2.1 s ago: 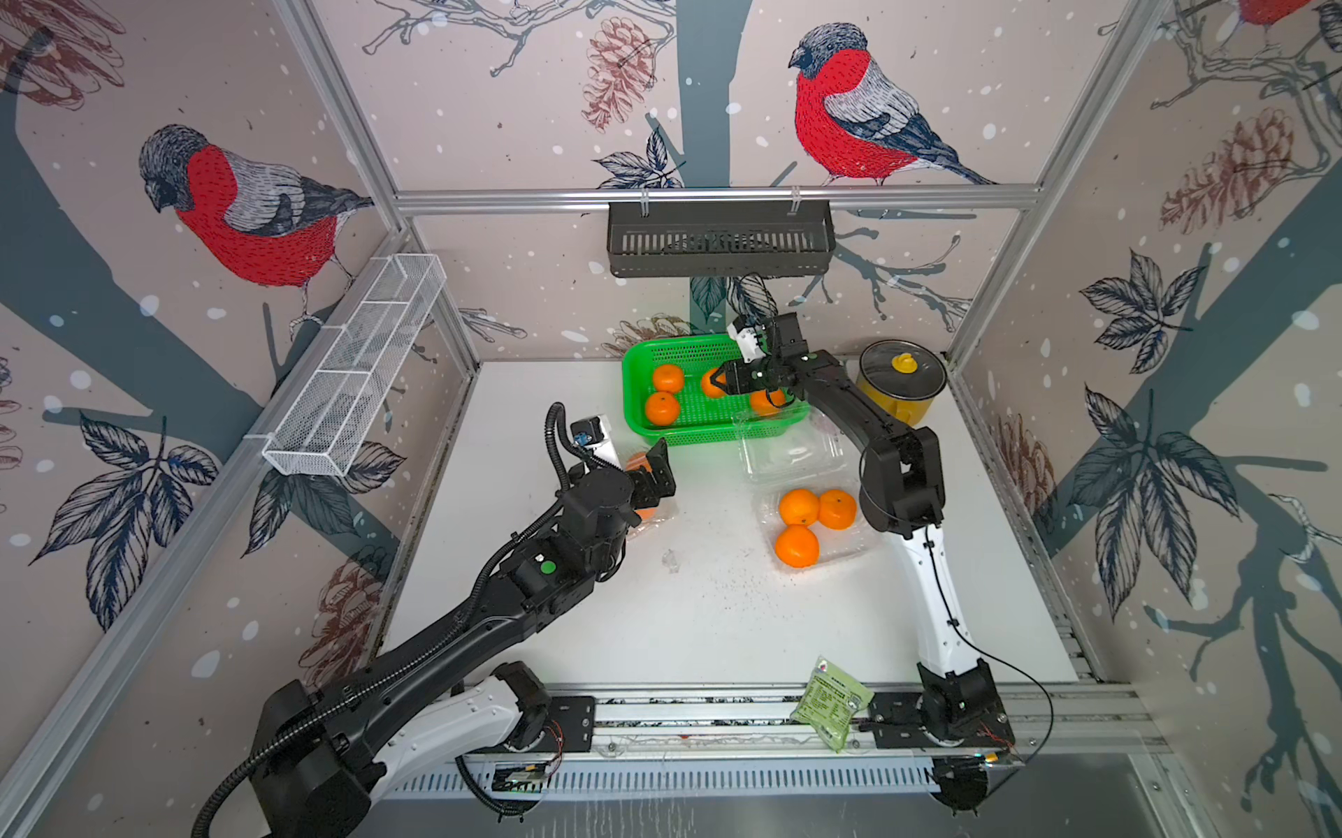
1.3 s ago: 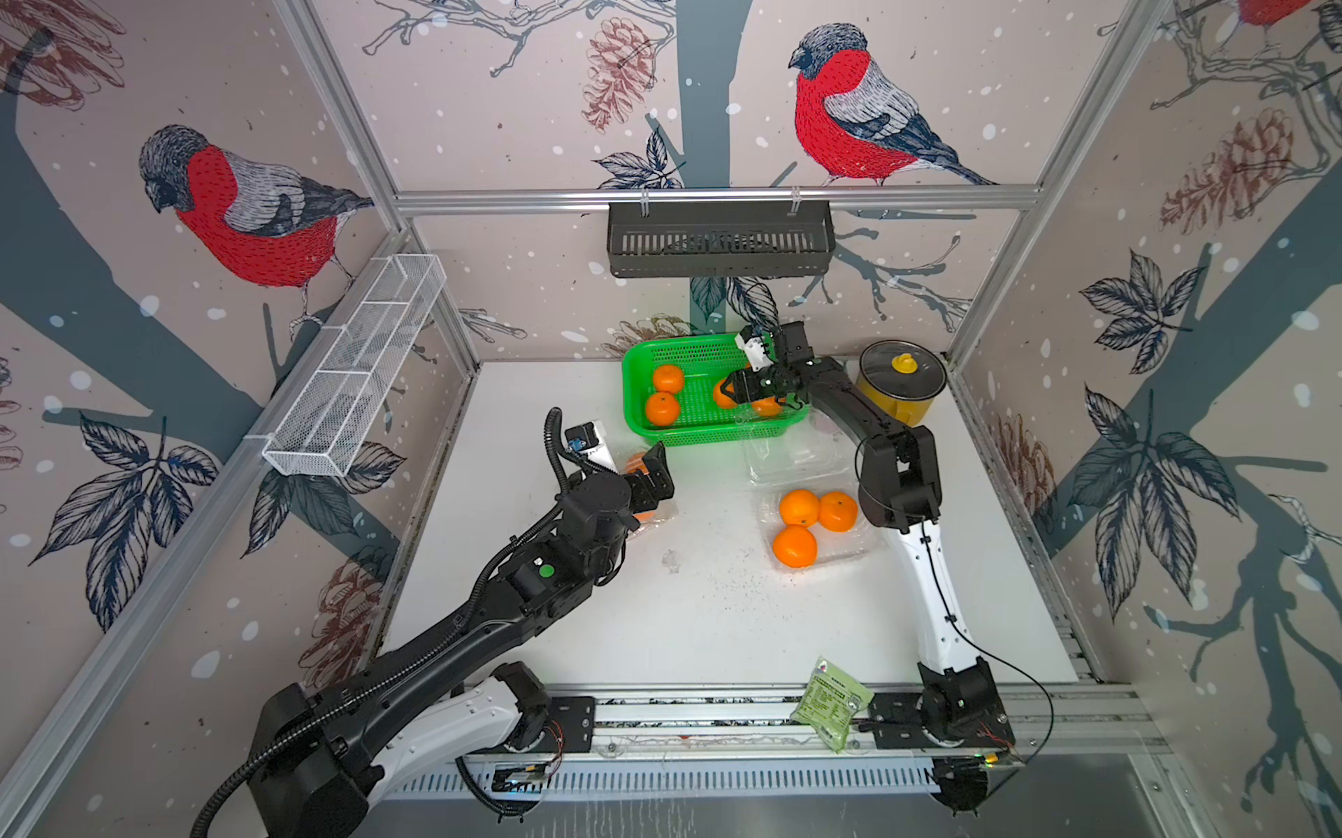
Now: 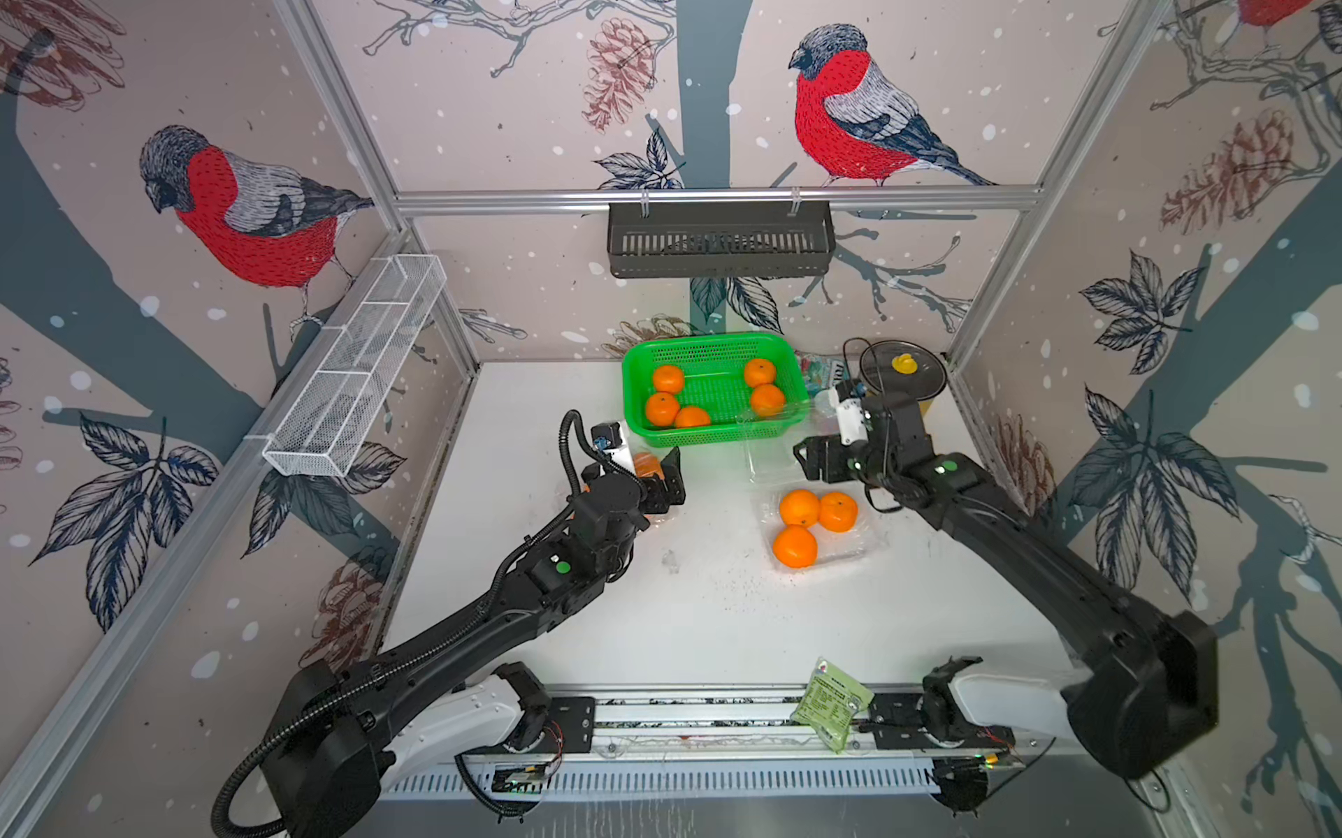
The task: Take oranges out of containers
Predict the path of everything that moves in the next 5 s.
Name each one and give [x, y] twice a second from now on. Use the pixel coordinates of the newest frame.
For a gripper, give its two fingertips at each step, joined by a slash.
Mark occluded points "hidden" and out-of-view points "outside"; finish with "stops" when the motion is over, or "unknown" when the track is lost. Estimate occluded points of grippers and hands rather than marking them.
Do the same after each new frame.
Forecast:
orange: [797, 547] [796, 547] [795, 546] [797, 543] [799, 536] [805, 534] [805, 527] [806, 492] [807, 457] [745, 370] [694, 370]
robot's right gripper: [796, 450]/[837, 445] [786, 524]/[830, 527] [779, 542]/[820, 548] [780, 538]/[819, 542] [791, 525]/[823, 526] [790, 527]/[834, 529] [785, 527]/[829, 528] [790, 528]/[826, 529] [799, 469]/[833, 471] [729, 357]/[759, 353] [675, 369]/[702, 359]

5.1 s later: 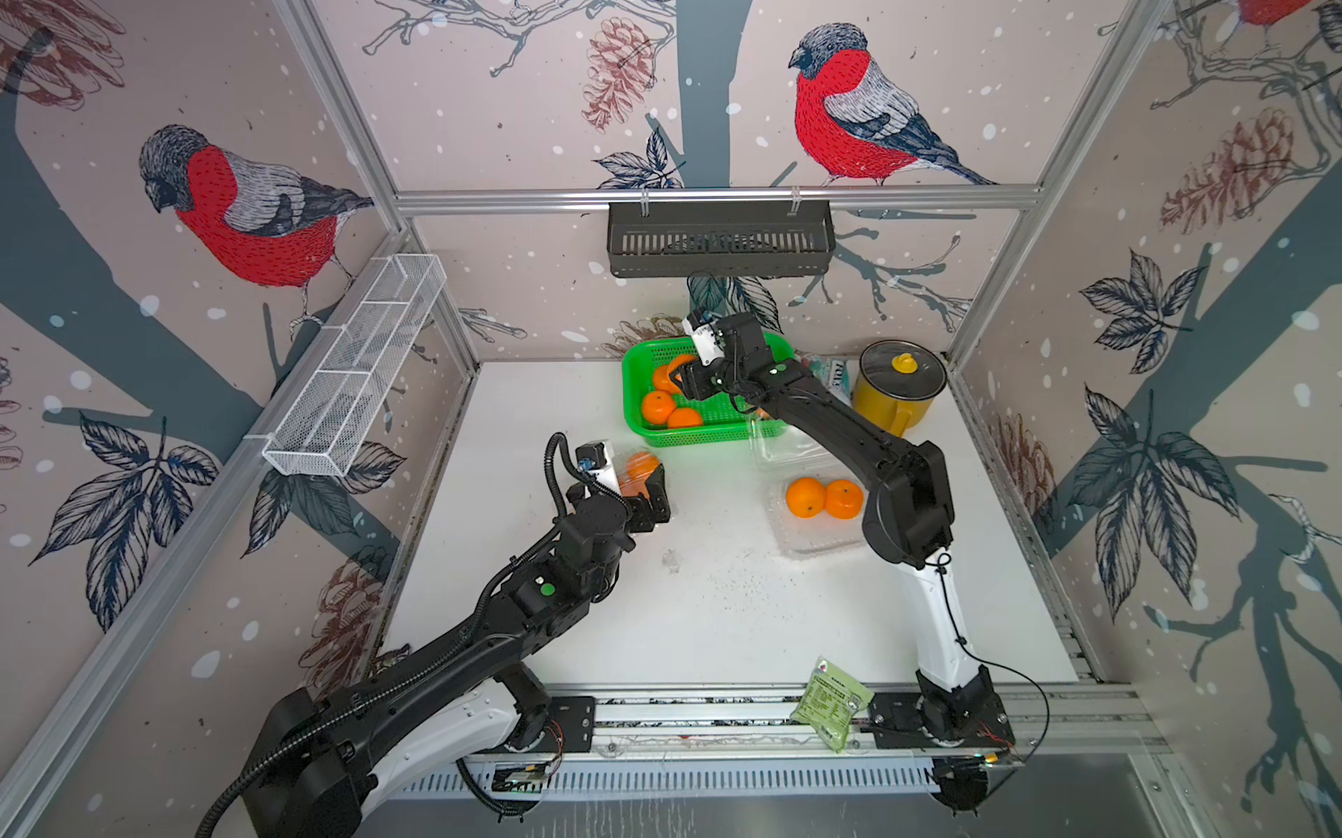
orange: [686, 375] [700, 392] [711, 385] [721, 378] [725, 375] [725, 375] [725, 375] [725, 375] [725, 375] hidden hidden
orange: [805, 497] [805, 497] [805, 497] [805, 497] [805, 497] hidden hidden hidden [799, 444] [760, 419] [694, 377]
robot's right gripper: [672, 376]/[698, 364] [685, 395]/[712, 382] [686, 391]/[723, 371] [707, 342]/[756, 323] [800, 414]/[855, 410] [780, 495]/[829, 487] [784, 504]/[830, 491] [788, 506]/[828, 491] [794, 481]/[823, 471] [736, 397]/[766, 391] [680, 379]/[706, 373]

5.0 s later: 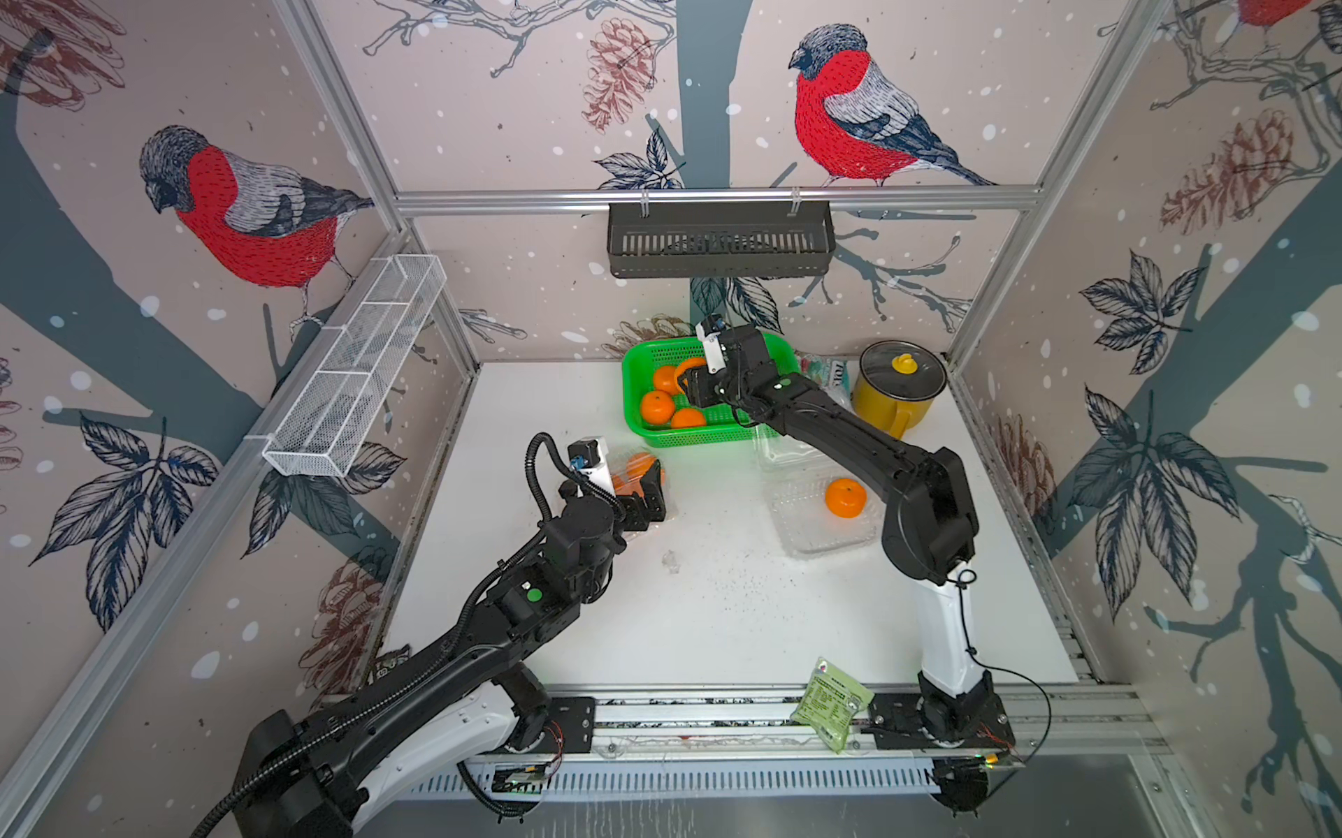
robot's right gripper: [680, 379]/[706, 373] [667, 391]/[691, 388] [694, 397]/[720, 396] [705, 399]/[743, 396] [688, 375]/[728, 368] [700, 354]/[749, 339] [808, 428]/[865, 428] [829, 500]/[880, 505] [820, 500]/[867, 510] stops

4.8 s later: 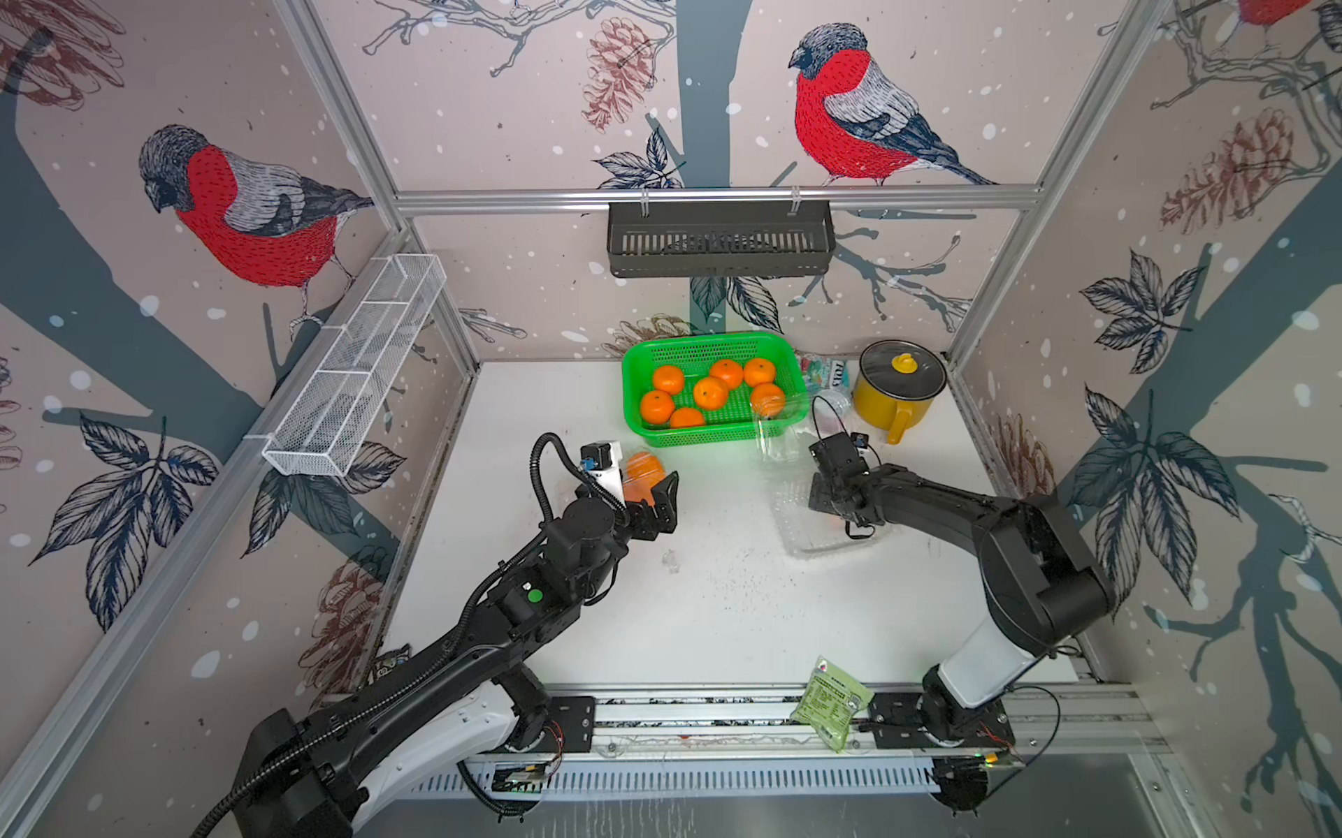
orange: hidden hidden [784, 406] [711, 355] [676, 366] [695, 384] [725, 400] [735, 407] hidden hidden [747, 413]
robot's left gripper: [623, 472]/[676, 475] [623, 472]/[675, 475] [618, 469]/[671, 471] [590, 472]/[646, 473] [583, 477]/[640, 477] [585, 479]/[641, 479] [594, 480]/[649, 481] [599, 478]/[654, 481] [582, 481]/[638, 476] [534, 508]/[578, 484] [545, 540]/[580, 517]
robot's right gripper: [825, 495]/[870, 505] [825, 479]/[852, 482] [769, 409]/[801, 403] [694, 351]/[723, 345] [657, 362]/[682, 362] [670, 384]/[695, 386] [711, 397]/[737, 398] [722, 394]/[763, 392] [713, 386]/[759, 377] [708, 417]/[749, 389] [682, 507]/[706, 470]

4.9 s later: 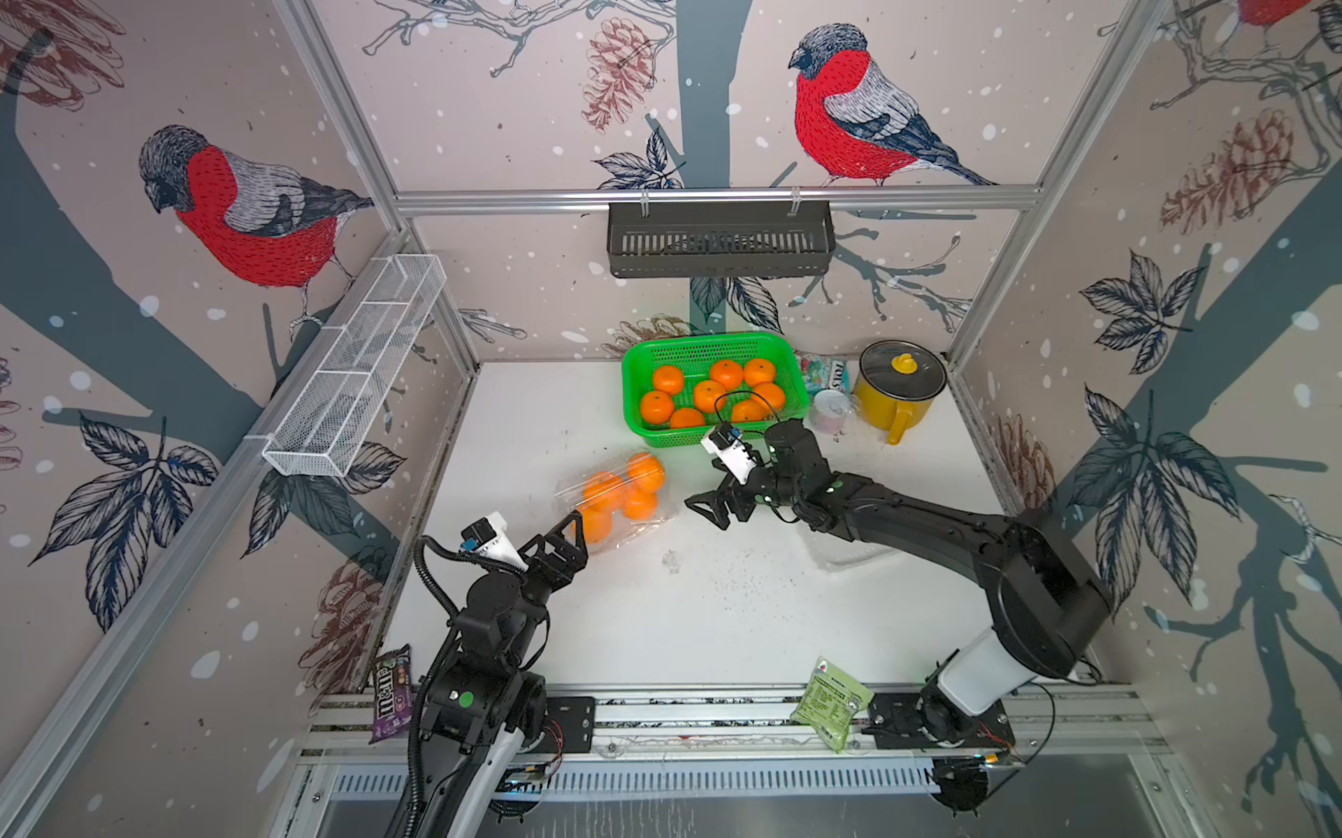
clear clamshell pack of four oranges: [621, 499] [621, 499] [621, 494] [621, 489] [631, 494] [633, 501] [631, 501] [631, 501] [633, 499] [639, 496] [650, 492]
robot's left gripper: [543, 536]/[578, 514] [559, 535]/[598, 512] [561, 509]/[602, 489] [561, 498]/[599, 482] [571, 497]/[605, 482] [576, 494]/[612, 479] [551, 510]/[583, 489] [570, 497]/[597, 480] [575, 509]/[598, 496] [577, 508]/[597, 496] [603, 504]/[622, 495]
robot's right gripper: [687, 502]/[713, 465] [663, 503]/[685, 469] [645, 493]/[661, 470] [646, 488]/[659, 477] [666, 507]/[679, 504] [696, 507]/[717, 502] [695, 497]/[720, 476] [654, 481]/[671, 470] [655, 513]/[668, 504] [680, 513]/[692, 506] [711, 509]/[731, 489]

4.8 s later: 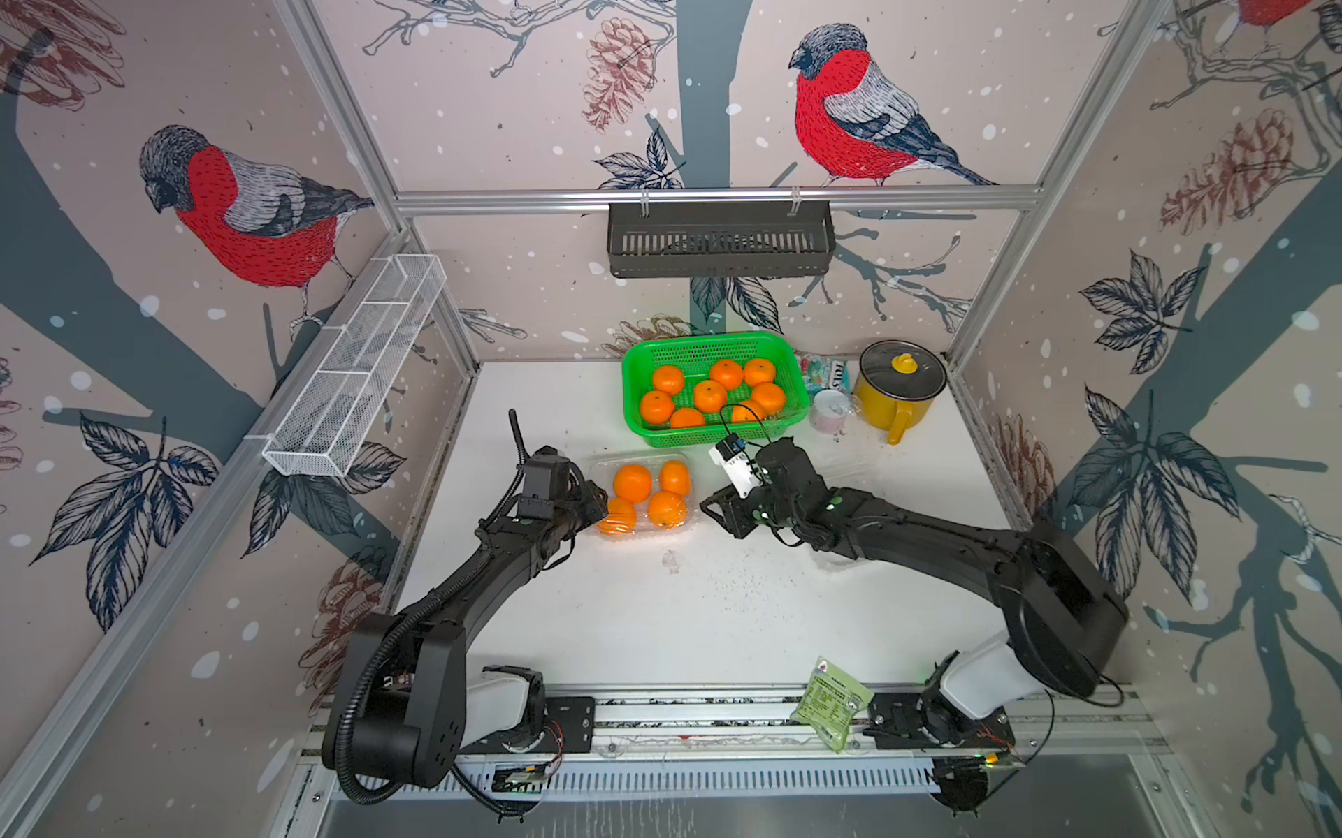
clear clamshell pack of four oranges: [644, 494] [660, 488] [667, 485] [669, 481] stops
robot's left gripper: [588, 505]/[607, 495] [602, 496]/[632, 482] [546, 519]/[588, 492] [542, 533]/[583, 505] [555, 546]/[591, 518] [565, 552]/[597, 527] [595, 564]/[620, 545] [629, 553]/[648, 538] [629, 530]/[646, 514] stops
robot's right gripper: [701, 507]/[714, 497] [698, 533]/[718, 493] [649, 531]/[655, 488] [642, 522]/[647, 481] [656, 514]/[659, 477] [660, 515]/[661, 480] [659, 491]/[660, 484] [658, 489]/[658, 486] [657, 493]/[658, 490] stops

